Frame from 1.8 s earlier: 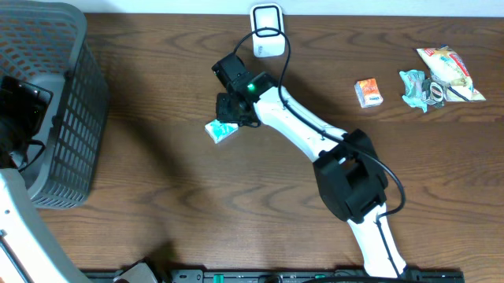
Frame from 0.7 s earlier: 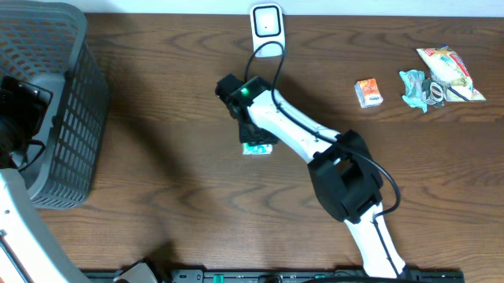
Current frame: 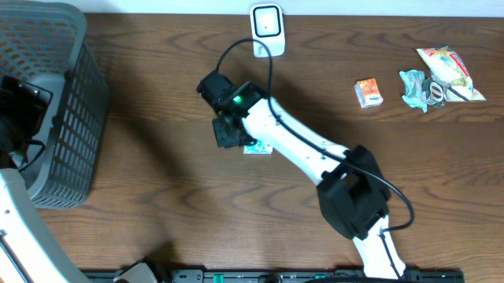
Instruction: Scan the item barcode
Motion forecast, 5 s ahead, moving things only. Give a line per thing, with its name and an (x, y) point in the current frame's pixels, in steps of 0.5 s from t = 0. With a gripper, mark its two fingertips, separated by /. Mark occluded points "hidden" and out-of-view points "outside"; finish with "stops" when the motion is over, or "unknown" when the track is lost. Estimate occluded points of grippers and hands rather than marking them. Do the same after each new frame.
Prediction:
small teal tissue pack: (257, 144) (262, 146) (267, 145) (271, 144) (273, 146) (287, 147) (300, 143) (304, 139) stops
robot's right gripper: (230, 140)/(239, 138) (261, 158)/(265, 157) (302, 146)/(309, 146) (276, 112)/(288, 112) (238, 131)/(245, 130) (269, 153)/(276, 152) (289, 146)/(297, 145) (304, 124)/(332, 119) (326, 119)/(355, 112) (310, 122)/(333, 113) (302, 139)/(317, 135)

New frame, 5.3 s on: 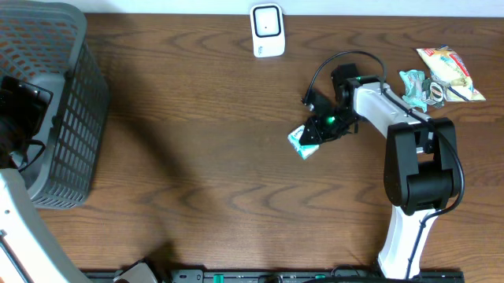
small teal tissue pack: (304, 141) (293, 132) (283, 123) (295, 100) (295, 99) (295, 97) (295, 97) (295, 97) (295, 97) (293, 100) (287, 92)
robot's right gripper: (303, 143)/(306, 142) (295, 144)/(295, 144) (283, 121)/(283, 122) (296, 101)/(296, 101) (296, 100)/(296, 100) (296, 98)/(296, 98) (296, 98)/(296, 98) (296, 97)/(296, 97) (296, 97)/(296, 97) (294, 99)/(294, 99) (287, 100)/(288, 100)

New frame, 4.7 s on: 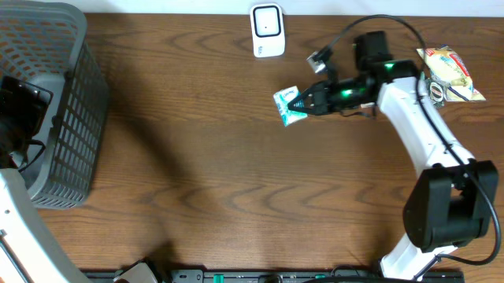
small teal tissue pack: (290, 106) (284, 82) (281, 21) hidden hidden hidden hidden hidden hidden (412, 64) (410, 61)
robot's right gripper: (291, 106)/(291, 106) (289, 79)/(289, 79) (286, 21)/(286, 21) (272, 5)/(272, 5) (274, 14)/(274, 14) (274, 15)/(274, 15) (275, 13)/(275, 13) (332, 21)/(332, 21) (420, 65)/(434, 61) (411, 78)/(451, 76) (392, 55)/(435, 57)

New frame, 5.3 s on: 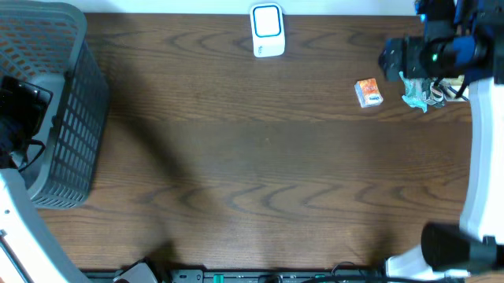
robot's right gripper: (379, 62)/(426, 59) (359, 130)/(406, 119) (361, 189)/(406, 178) (361, 190)/(406, 179) (364, 185)/(410, 174) (362, 186)/(409, 172) (353, 180)/(399, 166) (352, 166)/(397, 153) (350, 163)/(393, 152) (357, 162)/(399, 159) (358, 162)/(400, 159)

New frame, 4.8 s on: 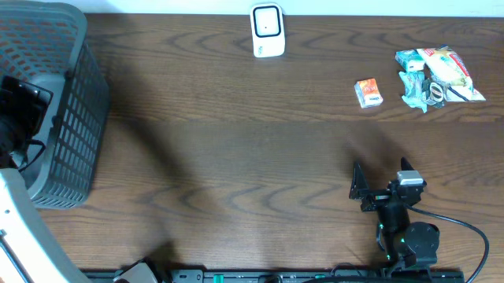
robot's left gripper: (23, 140)/(40, 93) (23, 140)/(40, 93) (23, 140)/(40, 93) (23, 140)/(40, 93) (23, 140)/(40, 93) (23, 140)/(40, 93) (23, 140)/(40, 93) (23, 140)/(40, 93) (15, 141)/(33, 94) (24, 168)/(45, 120) (85, 126)/(120, 96)

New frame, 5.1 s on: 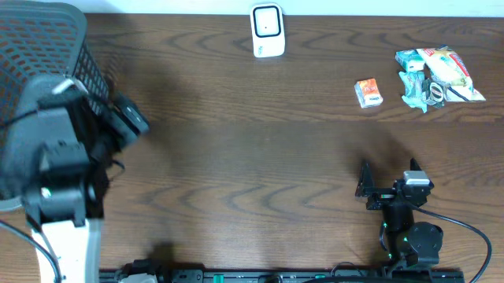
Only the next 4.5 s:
robot's left gripper: (98, 132)/(135, 106) (120, 184)/(157, 167) (117, 194)/(158, 181) (128, 174)/(169, 171) (129, 158)/(171, 158) (131, 155)/(172, 156) (134, 161)/(175, 161) stops

